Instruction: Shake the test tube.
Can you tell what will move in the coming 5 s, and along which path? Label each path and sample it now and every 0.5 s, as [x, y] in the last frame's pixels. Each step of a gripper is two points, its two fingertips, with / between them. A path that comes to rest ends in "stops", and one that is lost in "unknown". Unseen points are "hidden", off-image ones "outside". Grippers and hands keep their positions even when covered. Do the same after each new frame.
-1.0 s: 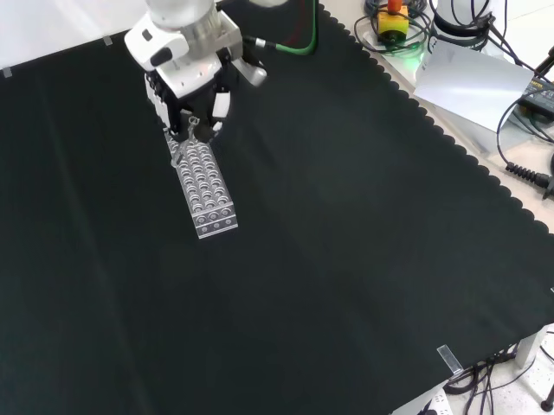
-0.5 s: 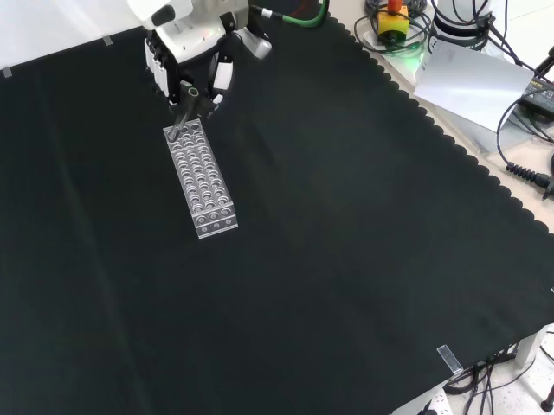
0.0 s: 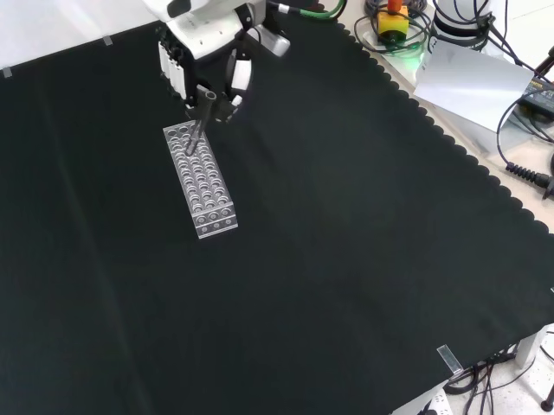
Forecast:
clear test tube: [201, 124] [193, 107] [184, 82] [176, 56] [173, 48] [188, 90] [183, 80] [171, 55] [171, 53] [178, 69] [188, 96]
robot gripper: [197, 116]/[216, 119] [190, 101]/[209, 104] [181, 76]/[200, 78] [172, 50]/[190, 53] [169, 41]/[187, 44] [183, 79]/[203, 84] [178, 72]/[198, 76] [167, 50]/[186, 54] [167, 48]/[186, 51] [173, 61]/[192, 65] [183, 86]/[203, 90]

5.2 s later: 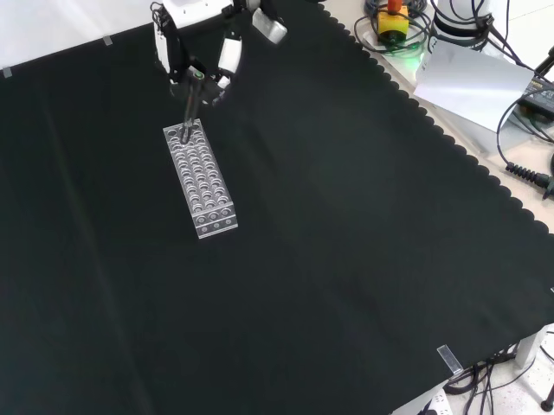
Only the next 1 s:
clear test tube: [192, 107] [173, 70] [163, 26]
robot gripper: [187, 96]/[207, 100] [169, 63]/[188, 67] [158, 23]/[177, 28]

